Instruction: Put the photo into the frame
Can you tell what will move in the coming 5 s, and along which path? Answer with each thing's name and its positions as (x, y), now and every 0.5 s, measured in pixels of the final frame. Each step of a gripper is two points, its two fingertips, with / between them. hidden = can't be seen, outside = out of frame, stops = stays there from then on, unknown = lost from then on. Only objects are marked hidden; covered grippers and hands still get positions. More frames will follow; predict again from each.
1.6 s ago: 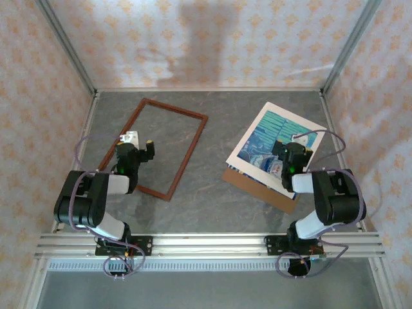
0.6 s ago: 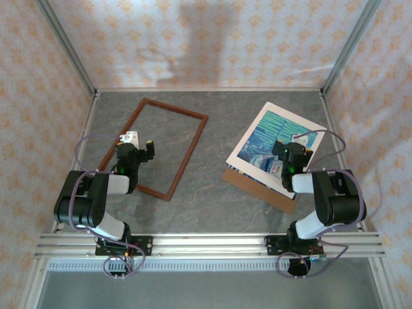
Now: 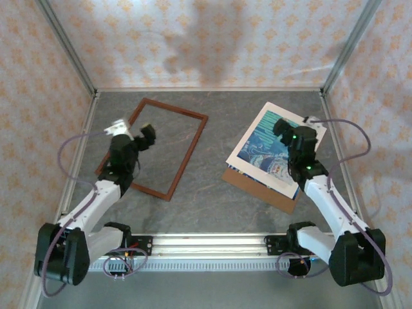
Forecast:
brown wooden picture frame: (154, 145) (154, 145) (154, 145) (157, 146) (171, 150) (174, 150) stops
clear plastic sheet: (278, 147) (278, 147) (278, 147) (278, 147) (278, 147) (276, 150) (272, 155) (270, 161) stops
cream mat board: (278, 147) (278, 147) (278, 147) (278, 147) (278, 147) (276, 150) (272, 155) (270, 161) stops
blue printed photo: (277, 149) (277, 149) (277, 149) (277, 149) (277, 149) (275, 153) (273, 157) (271, 162) stops
robot's left gripper: (126, 134)/(147, 125) (174, 157)/(193, 160) (177, 163)/(189, 167) (180, 166)/(187, 168) (202, 165)/(206, 165) (209, 158)/(221, 156) (192, 144)/(208, 142) (198, 144)/(215, 144) (228, 147)/(244, 151) (228, 150)/(245, 156) (230, 151)/(245, 155)
robot's right gripper: (284, 121)/(304, 133) (251, 137)/(273, 143) (248, 141)/(269, 147) (248, 142)/(269, 147) (248, 138)/(270, 143) (252, 133)/(274, 139) (246, 141)/(264, 146) (245, 157)/(262, 162) (290, 133)/(309, 144) (292, 141)/(310, 152) (285, 151)/(303, 162)

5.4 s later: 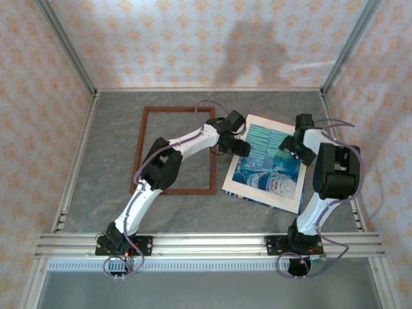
clear plastic sheet: (270, 161) (270, 161) (270, 161) (270, 161) (270, 161) (267, 160) (256, 154) (239, 151) (231, 148) (227, 147) (224, 148)
robot's left gripper: (232, 151)/(246, 154) (232, 150)/(246, 152) (233, 150)/(245, 151) (237, 147)/(249, 148) (235, 151)/(240, 151) (236, 148)/(236, 148) (219, 143)/(219, 143) (198, 148)/(199, 148) (196, 145)/(196, 145) (192, 148)/(192, 148) (191, 151)/(191, 151)
robot's right gripper: (286, 151)/(303, 161) (286, 150)/(303, 161) (286, 150)/(303, 161) (286, 150)/(303, 161) (286, 150)/(303, 161) (286, 149)/(303, 159) (277, 129)/(295, 141) (260, 140)/(276, 150) (251, 136)/(264, 147) (241, 127)/(253, 137) (237, 122)/(249, 131)

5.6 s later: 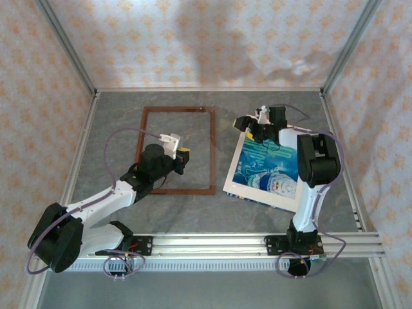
clear plastic sheet: (221, 148) (216, 144) (212, 140) (212, 139) (213, 138) (214, 135) (215, 127) (214, 115) (213, 108) (214, 103) (214, 100)
robot's left gripper: (189, 150)/(189, 150) (183, 148)/(183, 148) (180, 150)/(181, 150) (181, 151)/(181, 151) (181, 152)/(181, 152) (174, 152)/(177, 151) (172, 153)/(183, 146) (169, 133)/(183, 125) (178, 113)/(187, 105) (186, 117)/(192, 107) (190, 114)/(195, 104)
robot's right gripper: (234, 125)/(245, 134) (235, 131)/(243, 137) (237, 133)/(242, 136) (239, 133)/(243, 135) (246, 138)/(246, 138) (247, 131)/(247, 131) (246, 124)/(246, 124) (238, 105)/(238, 105) (234, 100)/(234, 100) stops

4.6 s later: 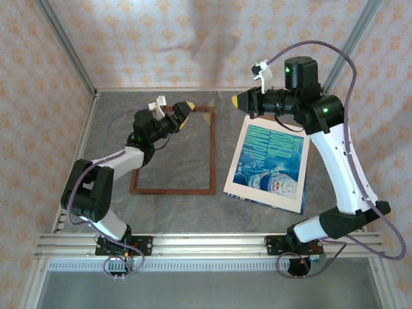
clear plastic sheet: (214, 102) (214, 100) (215, 100) (215, 100) (218, 99) (221, 99) (220, 100) (219, 101) (219, 102) (219, 104) (219, 108)
robot's left gripper: (187, 116)/(193, 106) (190, 114)/(195, 104) (195, 113)/(199, 104) (196, 113)/(199, 103) (196, 112)/(199, 103) (191, 109)/(193, 101) (188, 111)/(190, 103) (188, 111)/(190, 105) (187, 109)/(188, 104) (187, 108)/(188, 108) (187, 115)/(187, 115)
robot's right gripper: (234, 99)/(234, 99) (232, 98)/(232, 98) (230, 98)/(230, 98) (231, 98)/(231, 98) (239, 94)/(239, 94) (249, 91)/(249, 91) (251, 91)/(251, 91) (253, 90)/(253, 90) (253, 93)/(253, 93) (253, 92)/(253, 92) (254, 106)/(262, 106)

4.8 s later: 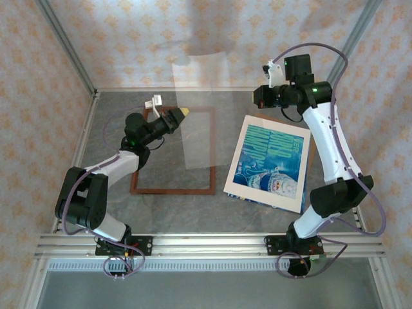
clear plastic sheet: (219, 106) (220, 113) (221, 120) (215, 130) (204, 142) (201, 140) (194, 141) (191, 143) stops
cream mat board: (270, 161) (270, 161) (270, 161) (273, 163) (286, 171) stops
robot's left gripper: (188, 110)/(188, 110) (181, 117)/(181, 117) (206, 124)/(206, 124) (186, 135)/(186, 135) (177, 142)/(177, 142) (174, 136)/(174, 136) (168, 133)/(168, 133) (166, 135)/(166, 135) stops
robot's right gripper: (253, 98)/(254, 98) (264, 114)/(280, 117) (270, 112)/(294, 118) (272, 110)/(296, 116) (261, 115)/(284, 119) (256, 117)/(279, 120) (245, 122)/(267, 123) (239, 124)/(261, 126) stops

